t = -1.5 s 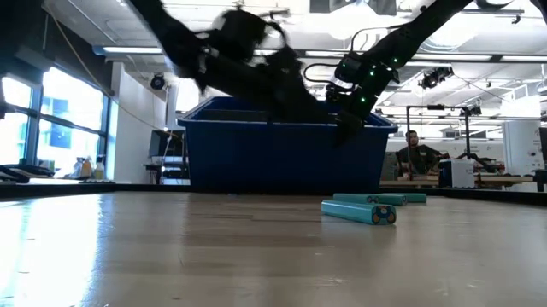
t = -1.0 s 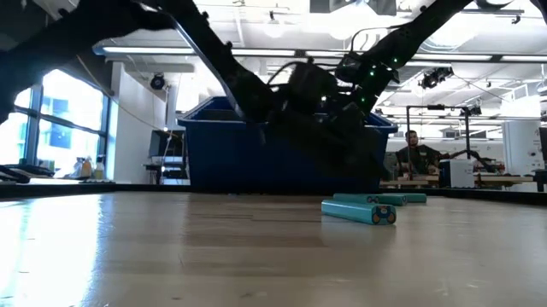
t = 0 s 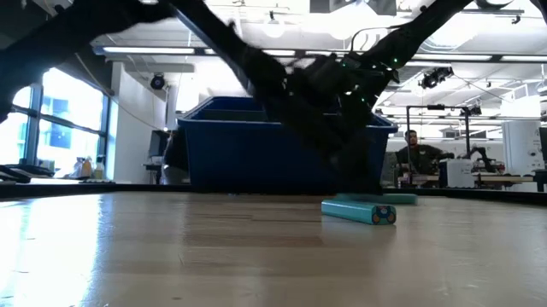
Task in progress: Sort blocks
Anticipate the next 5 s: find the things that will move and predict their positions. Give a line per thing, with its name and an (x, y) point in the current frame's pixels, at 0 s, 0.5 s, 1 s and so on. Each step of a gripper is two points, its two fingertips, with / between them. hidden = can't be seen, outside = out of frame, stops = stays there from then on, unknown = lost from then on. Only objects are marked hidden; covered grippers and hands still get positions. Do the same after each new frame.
teal battery pack: (359, 211) (359, 211) (359, 211) (359, 211) (359, 211) (359, 211) (359, 211) (330, 210) (286, 207) (274, 204) (277, 204)
teal battery pack: (354, 200) (301, 199) (247, 198) (192, 197) (168, 197) stops
teal battery pack: (374, 200) (322, 199) (270, 198) (221, 197) (203, 197) stops
teal battery pack: (393, 199) (342, 199) (291, 199) (244, 198) (228, 198) stops
robot's left gripper: (374, 195)/(381, 196) (324, 175)/(328, 177) (312, 192)/(315, 195) (249, 177)/(246, 179) (300, 163)/(293, 163) (332, 164)/(326, 165) (364, 143)/(361, 143) (384, 204)/(382, 208) (327, 183)/(321, 187) (275, 187)/(257, 193) (299, 179)/(264, 192)

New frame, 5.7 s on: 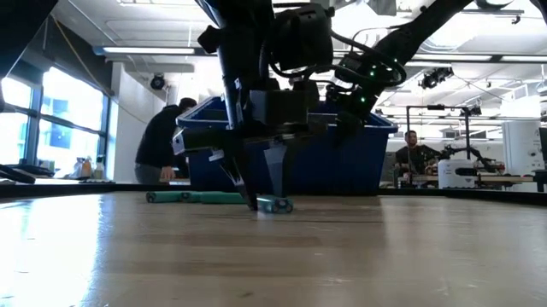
teal battery pack: (273, 204) (268, 204) (367, 196) (451, 195) (487, 200) stops
robot's left gripper: (274, 215)/(249, 221) (259, 211)/(247, 214) (271, 93)/(270, 93) (260, 49)/(260, 49) (316, 90)/(316, 90) (395, 127)/(400, 123) (352, 153)/(353, 151) (264, 177)/(265, 176) (248, 188)/(249, 189) (242, 171)/(244, 171) (231, 195)/(235, 196)

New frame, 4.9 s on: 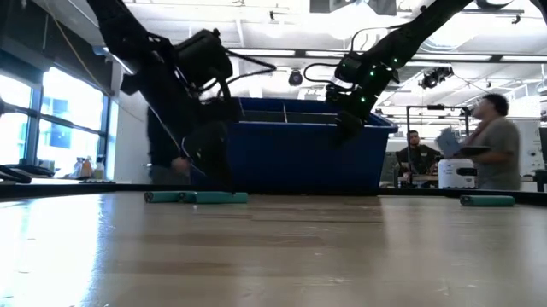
teal battery pack: (222, 198) (222, 198) (233, 178) (261, 120) (246, 82) (237, 74) (238, 86) hidden hidden hidden hidden
robot's left gripper: (232, 187)/(237, 188) (227, 213)/(229, 216) (235, 206)/(236, 207) (277, 111)/(278, 111) (254, 76)/(257, 77) (239, 60)/(242, 60) (243, 78)/(246, 79) (237, 80)/(246, 83) (242, 32)/(248, 30) (230, 18)/(234, 14) (177, 75)/(182, 75)

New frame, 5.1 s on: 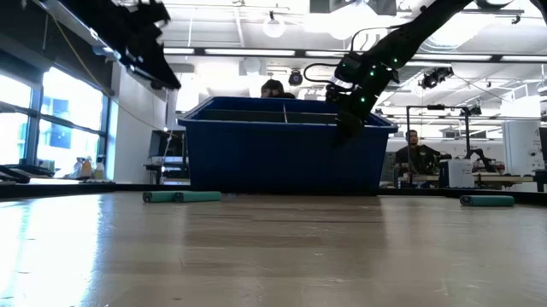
teal battery pack: (165, 197) (165, 197) (165, 197) (165, 197) (166, 197) (165, 197) (165, 179) (198, 92) (221, 44) (232, 54) (235, 53)
robot's left gripper: (176, 87)/(181, 86) (172, 137)/(174, 138) (152, 163)/(154, 162) (152, 169)/(156, 165) (163, 190)/(173, 190) (155, 214)/(167, 215) (157, 188)/(160, 187) (202, 73)/(205, 70) (231, 47)/(234, 45) (242, 62)/(245, 61) (234, 54)/(237, 53)

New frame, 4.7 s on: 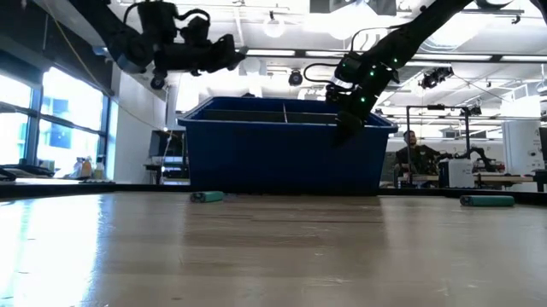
robot's left gripper: (239, 59)/(242, 58) (235, 54)/(238, 52) (241, 63)/(244, 63) (241, 82)/(244, 83) (227, 85)/(238, 87) (229, 48)/(239, 48) (220, 44)/(232, 42) (204, 84)/(219, 81) (203, 128)/(217, 125) (201, 170)/(216, 168) (195, 187)/(211, 183)

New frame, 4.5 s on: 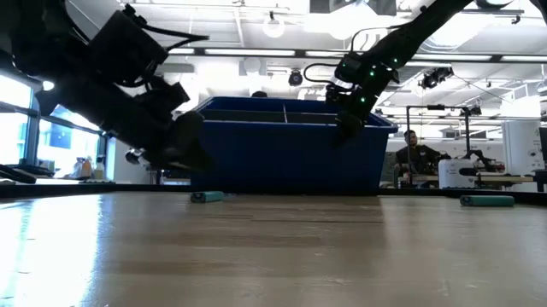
teal battery pack: (207, 197) (214, 197) (222, 197) (232, 175) (245, 142) (255, 79) (245, 80) hidden hidden hidden hidden
robot's left gripper: (201, 171)/(216, 169) (195, 190)/(212, 186) (207, 205)/(223, 203) (222, 214)/(226, 216) (248, 160)/(249, 158) (261, 74)/(263, 75) (243, 83)/(247, 85) (234, 77)/(242, 78) (236, 21)/(241, 21) (245, 36)/(248, 33) (296, 74)/(300, 68)

